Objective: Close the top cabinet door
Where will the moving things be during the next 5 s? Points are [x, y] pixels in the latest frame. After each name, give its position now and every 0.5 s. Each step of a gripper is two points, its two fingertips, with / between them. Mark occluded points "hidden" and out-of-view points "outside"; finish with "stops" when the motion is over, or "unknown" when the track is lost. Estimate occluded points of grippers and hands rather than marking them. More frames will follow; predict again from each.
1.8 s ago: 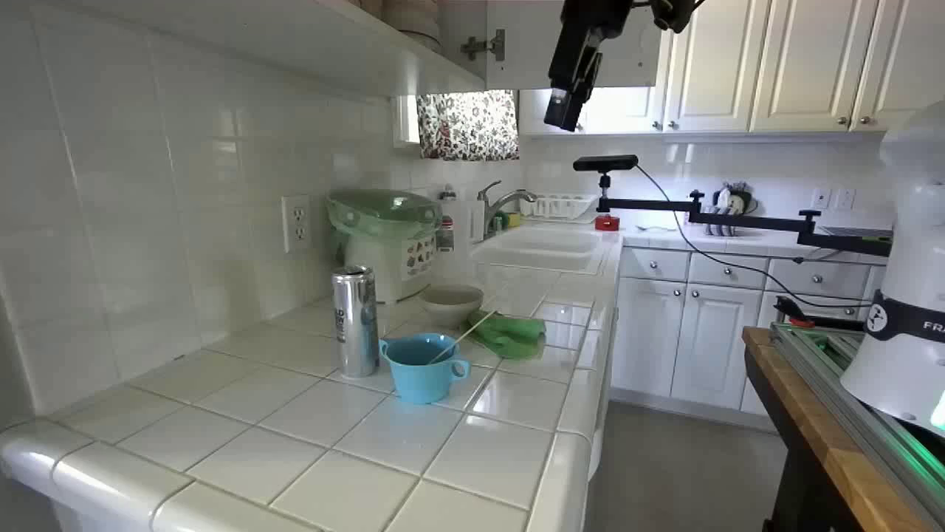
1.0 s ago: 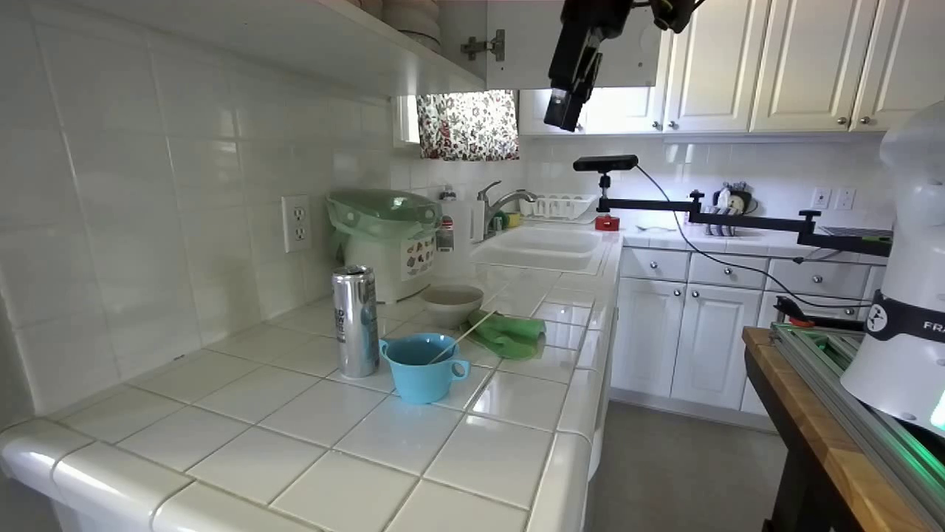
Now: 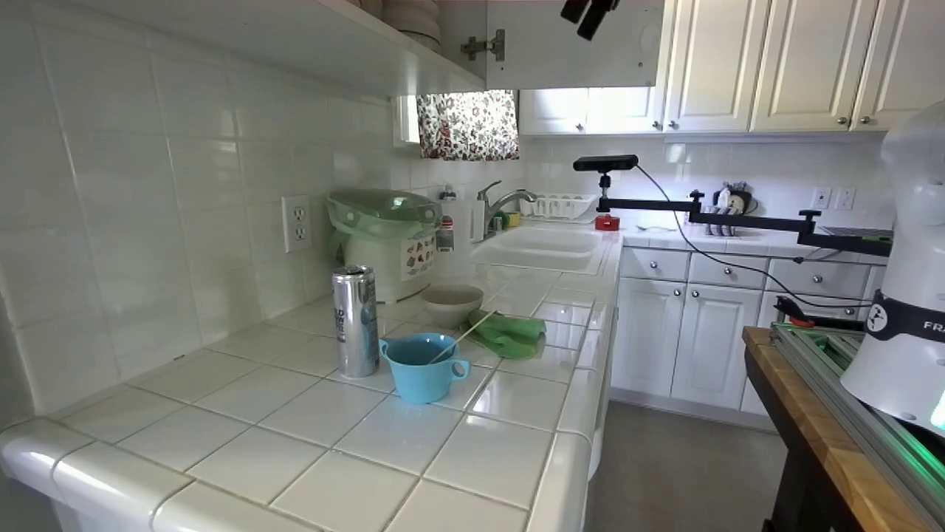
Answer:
black robot gripper: [569, 19]/[585, 37] outside outside outside outside outside outside [656, 10]/[704, 10] [655, 10]/[700, 12] [654, 8]/[693, 12] [669, 12]/[703, 15]

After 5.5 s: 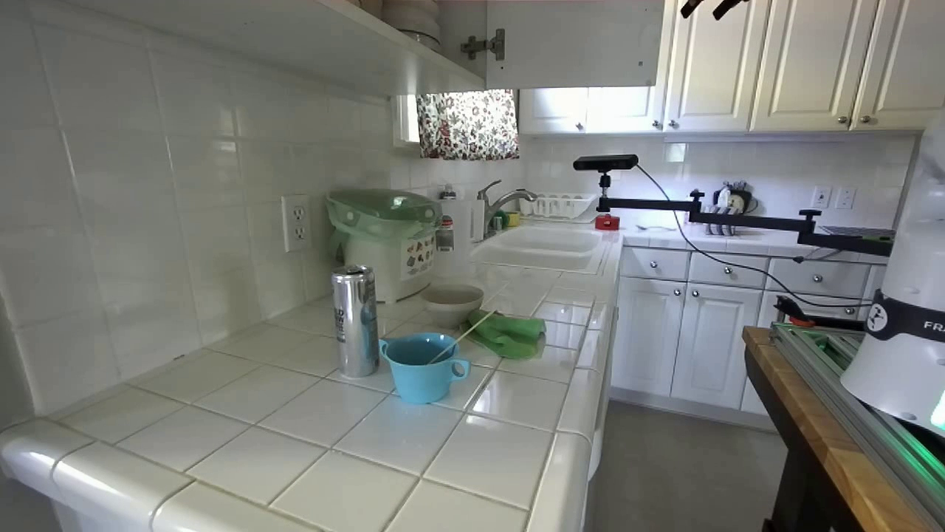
white cabinet door: [574, 44] [574, 44] [574, 44] [574, 43] [574, 42] [573, 41] [570, 40] [565, 39] [545, 37] [535, 36] [531, 35]
black robot gripper: [684, 15]/[716, 18] [666, 25]/[691, 25] [656, 31]/[676, 30] outside outside outside outside outside outside outside outside

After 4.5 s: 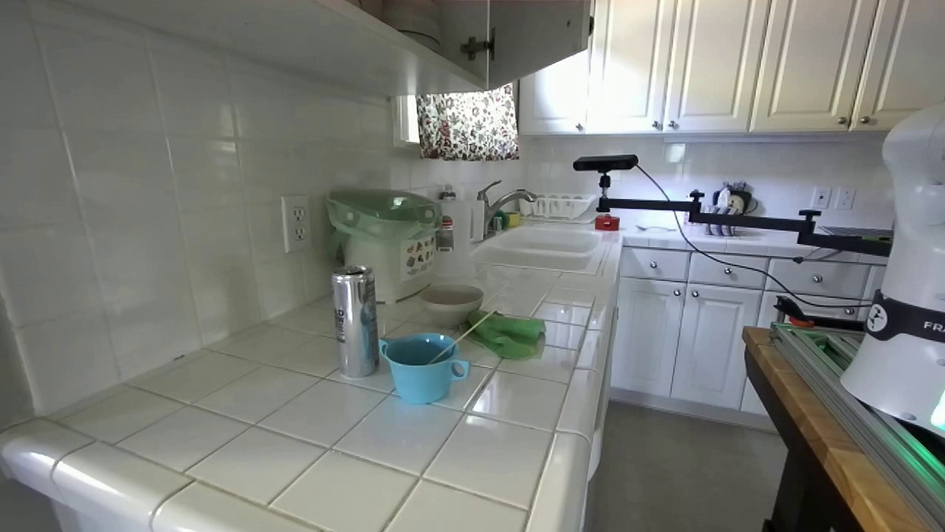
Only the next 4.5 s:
white cabinet door: [534, 35] [530, 35] [519, 35] [491, 34] [464, 34] [453, 34] stops
black robot gripper: outside outside outside outside outside outside outside [498, 22]/[517, 31] [515, 44]/[533, 56] [528, 74]/[544, 88]

